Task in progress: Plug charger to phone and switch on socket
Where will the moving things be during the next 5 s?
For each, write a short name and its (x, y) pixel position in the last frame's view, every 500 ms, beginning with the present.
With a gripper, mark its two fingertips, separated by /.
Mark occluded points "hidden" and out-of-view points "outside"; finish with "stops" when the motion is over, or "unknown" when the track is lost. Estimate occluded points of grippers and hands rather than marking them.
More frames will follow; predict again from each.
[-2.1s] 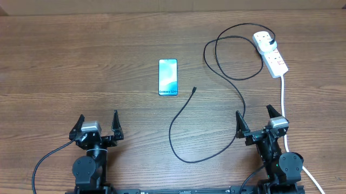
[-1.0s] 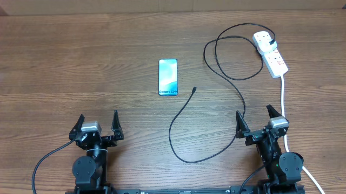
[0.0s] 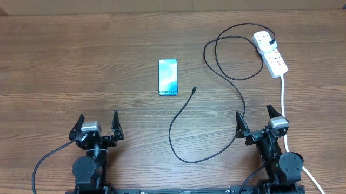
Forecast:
robot's left gripper: (84, 116)/(113, 113) (84, 116)/(113, 113) (104, 111)/(129, 114) (92, 105)/(117, 116) (74, 96)/(104, 98) (104, 69)/(131, 68) (126, 69)/(161, 64) (145, 64)/(175, 59) (156, 73)/(182, 69) (162, 75)/(187, 71) (163, 73)/(188, 68)

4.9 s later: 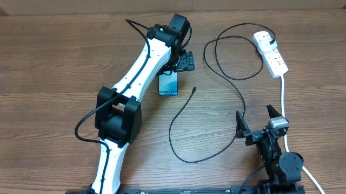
robot's left gripper: (163, 72)/(188, 68) (163, 75)/(188, 70) (159, 72)/(183, 68) (159, 70)/(183, 66) (158, 77)/(181, 74) (153, 77)/(175, 73) (158, 76)/(181, 73) (158, 77)/(181, 74) (158, 77)/(181, 74) (156, 78)/(179, 76) (156, 78)/(179, 76)

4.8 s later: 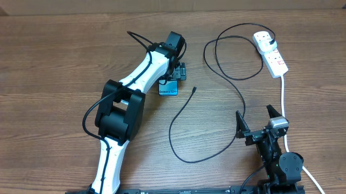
blue-screen Galaxy smartphone: (168, 77) (168, 77) (168, 77) (168, 77) (168, 77) (168, 77) (168, 78) (169, 77) (172, 73) (175, 68) (173, 63)
robot's left gripper: (156, 78)/(179, 76) (156, 78)/(178, 76) (155, 79)/(178, 77) (157, 79)/(177, 78) (158, 79)/(176, 78) (159, 79)/(175, 78) (159, 79)/(175, 78) (159, 85)/(174, 84) (165, 85)/(180, 81) (171, 76)/(180, 65) (170, 65)/(172, 49)

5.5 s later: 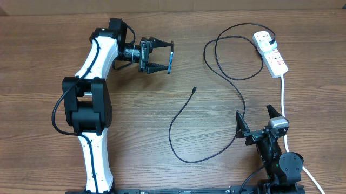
blue-screen Galaxy smartphone: (171, 58) (171, 58) (171, 58) (174, 60) (180, 67) (186, 72) stops
robot's left gripper: (170, 65)/(172, 48) (170, 65)/(172, 48) (170, 65)/(172, 48) (170, 65)/(172, 48) (179, 73)/(184, 57) (183, 77)/(188, 61) (187, 80)/(193, 65) stops
robot's right gripper: (239, 112)/(267, 106) (238, 111)/(266, 103) (246, 119)/(271, 99) (229, 86)/(252, 80) (197, 81)/(222, 82) (189, 72)/(211, 78) (187, 71)/(206, 77) (188, 73)/(201, 77) (191, 72)/(202, 76) stops

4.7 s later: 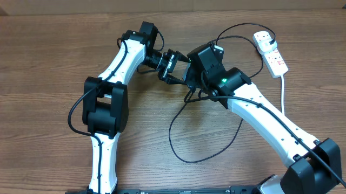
blue-screen Galaxy smartphone: (188, 73) (188, 73) (188, 73) (188, 72) (199, 74) (204, 62) (190, 41) (177, 41) (174, 43) stops
robot's left gripper: (188, 81)/(195, 66) (188, 81)/(195, 66) (188, 81)/(195, 66) (188, 80)/(195, 65) (186, 74)/(196, 53) (158, 52)/(175, 38) (132, 63)/(154, 40) (157, 55)/(164, 27) (165, 48)/(170, 20) (169, 50)/(174, 27) (169, 48)/(173, 29)
robot's right gripper: (193, 73)/(200, 75) (193, 75)/(198, 77) (194, 75)/(197, 76) (196, 76)/(196, 76) (203, 78)/(203, 78) (213, 65)/(213, 65) (200, 40)/(200, 40) (192, 45)/(192, 45) (184, 49)/(184, 49) (184, 46)/(184, 46) (181, 48)/(181, 48)

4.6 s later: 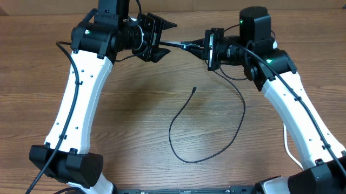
blue-screen Galaxy smartphone: (174, 45) (174, 45) (173, 46) (174, 45) (174, 44) (175, 41) (164, 39) (147, 44) (149, 54) (165, 61) (162, 55)
robot's left gripper: (169, 49)/(174, 28) (169, 48)/(173, 29) (169, 47)/(172, 30) (169, 45)/(172, 34) (169, 44)/(171, 36) (170, 40)/(170, 40) (165, 39)/(165, 39) (128, 47)/(128, 47) (146, 59)/(147, 59) (163, 60)/(163, 60) (160, 55)/(160, 55)
robot's right gripper: (183, 47)/(183, 47) (181, 48)/(181, 48) (181, 48)/(181, 48) (181, 47)/(181, 48) (181, 46)/(181, 47) (180, 41)/(180, 53) (180, 36)/(181, 58) (196, 49)/(211, 72) (201, 72)/(224, 85) (204, 77)/(228, 88) (209, 82)/(223, 88)

